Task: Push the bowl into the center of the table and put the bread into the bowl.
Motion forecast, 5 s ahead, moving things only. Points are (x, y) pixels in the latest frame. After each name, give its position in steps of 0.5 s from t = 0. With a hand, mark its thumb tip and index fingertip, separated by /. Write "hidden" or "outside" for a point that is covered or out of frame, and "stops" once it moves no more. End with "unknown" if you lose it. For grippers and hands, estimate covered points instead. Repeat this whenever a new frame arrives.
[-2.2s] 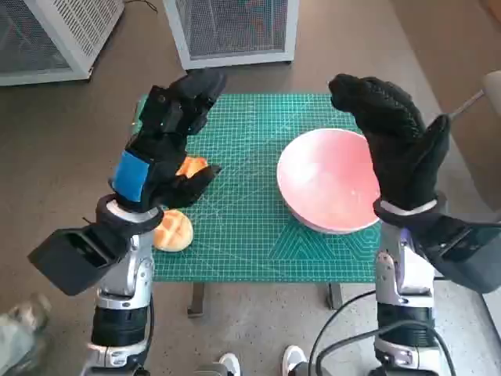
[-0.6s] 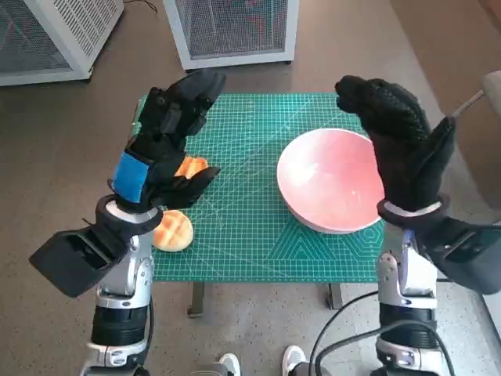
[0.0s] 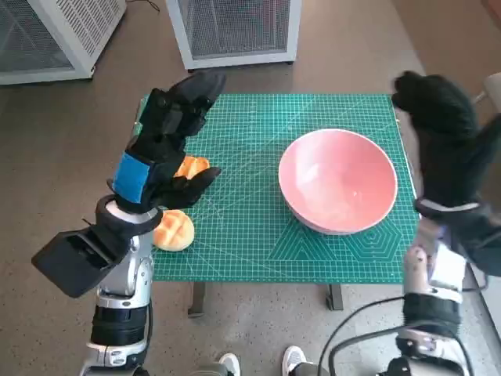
pink bowl: (336, 181) (336, 181) (336, 181) (336, 181) (336, 181) (320, 184) (298, 187) (283, 188) (281, 188) stops
left robot hand: (218, 171)/(222, 78) (218, 171)/(221, 79) (218, 169)/(221, 79) (216, 169)/(219, 77) (211, 167)/(214, 76) (209, 167)/(210, 76) (201, 170)/(201, 81) (190, 175)/(189, 83) (186, 177)/(185, 85) (183, 179)/(180, 87) (180, 181)/(178, 91)
right robot hand: (499, 118)/(398, 79) (499, 118)/(453, 78) (499, 132)/(452, 112) (482, 147)/(425, 134) (446, 155)/(407, 149) (426, 150)/(388, 143) (405, 134)/(367, 128) (393, 122)/(351, 116) (418, 115)/(355, 101) (443, 108)/(359, 85) (463, 106)/(361, 76)

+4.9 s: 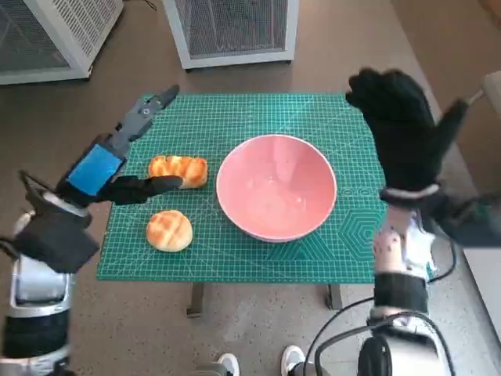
left robot hand: (180, 181)/(176, 89) (180, 182)/(183, 101) (179, 184)/(190, 114) (179, 185)/(197, 126) (177, 185)/(195, 133) (176, 184)/(193, 140) (175, 182)/(191, 148) (175, 170)/(190, 152) (174, 143)/(186, 129) (187, 113)/(201, 93) (213, 118)/(230, 102)
right robot hand: (463, 103)/(362, 73) (463, 119)/(353, 87) (463, 136)/(344, 102) (463, 153)/(335, 117) (465, 159)/(336, 120) (467, 166)/(337, 122) (469, 171)/(338, 125) stops

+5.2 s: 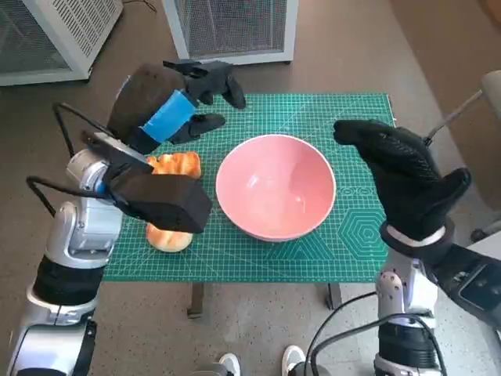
oblong ridged bread: (174, 170) (174, 170) (174, 170) (174, 170) (174, 170) hidden (174, 170) (174, 170) (173, 171) (172, 171) (174, 152)
left robot hand: (223, 120)/(242, 106) (206, 146)/(231, 102) (189, 168)/(212, 103) (172, 182)/(182, 109) (173, 186)/(178, 124) (181, 196)/(185, 139) (179, 193)/(185, 143) (177, 190)/(189, 147) (176, 186)/(191, 154) (176, 184)/(191, 156) (178, 166)/(192, 136)
right robot hand: (465, 172)/(337, 127) (468, 176)/(339, 128) (469, 178)/(340, 130) (468, 178)/(340, 131) (467, 181)/(339, 134) (468, 181)/(340, 134) (467, 181)/(339, 135) (467, 183)/(340, 136) (467, 185)/(341, 137) (464, 184)/(339, 138) (461, 184)/(337, 139)

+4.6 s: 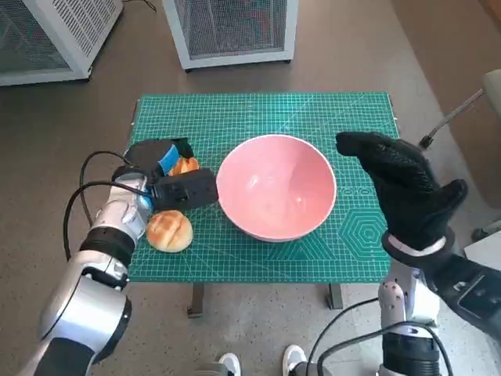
oblong ridged bread: (172, 171) (174, 148) (203, 117) (243, 128) (263, 157) (266, 179) (268, 190) (271, 190) stops
left robot hand: (175, 184)/(190, 156) (179, 162)/(192, 131) (207, 135)/(221, 98) (243, 147)/(264, 113) (259, 176)/(286, 144) (259, 195)/(293, 147) (251, 207)/(289, 137) (207, 219)/(242, 131) (163, 241)/(197, 147) (156, 255)/(187, 168) (165, 262)/(193, 184)
right robot hand: (463, 184)/(339, 139) (461, 184)/(337, 139) (458, 184)/(335, 139) (457, 184)/(334, 139) (460, 185)/(335, 139) (462, 185)/(336, 139) (463, 185)/(336, 139) (459, 183)/(332, 139) (452, 181)/(326, 141) (447, 178)/(320, 140) (449, 177)/(321, 140)

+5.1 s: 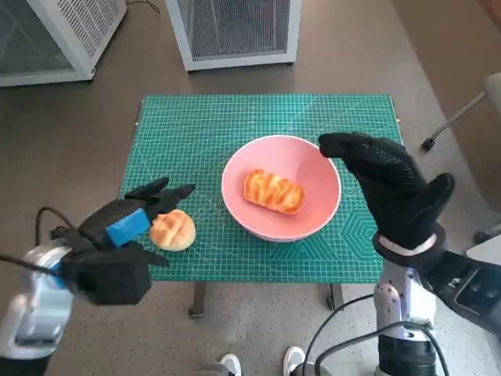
round bread bun: (170, 231) (172, 227) (174, 224) (178, 215) (190, 185) (202, 155) (221, 136) (270, 155) (277, 173) (273, 195) (270, 215)
left robot hand: (168, 263)/(194, 187) (171, 256)/(196, 191) (174, 249)/(197, 196) (180, 237)/(202, 193) (193, 209)/(215, 163) (206, 181)/(229, 133) (225, 162)/(250, 115) (268, 178)/(301, 140) (275, 198)/(309, 155) (274, 206)/(308, 149) (275, 204)/(300, 134)
right robot hand: (449, 177)/(322, 139) (450, 178)/(323, 140) (452, 180)/(324, 141) (452, 181)/(325, 141) (452, 179)/(325, 140) (452, 178)/(326, 140) (453, 177)/(327, 139) (459, 179)/(333, 139) (460, 184)/(335, 142) (457, 184)/(334, 143) (455, 181)/(334, 143)

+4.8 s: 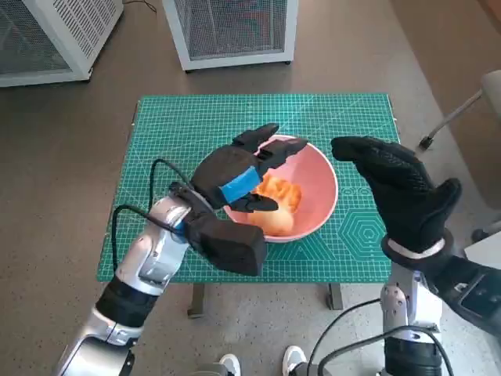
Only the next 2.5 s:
left robot hand: (276, 206)/(306, 142) (273, 201)/(291, 123) (258, 190)/(262, 96) (231, 182)/(232, 83) (201, 176)/(200, 80) (189, 172)/(193, 76)
right robot hand: (456, 182)/(333, 143) (453, 181)/(334, 143) (443, 174)/(335, 130) (437, 164)/(335, 117) (419, 158)/(325, 114) (409, 155)/(320, 113)

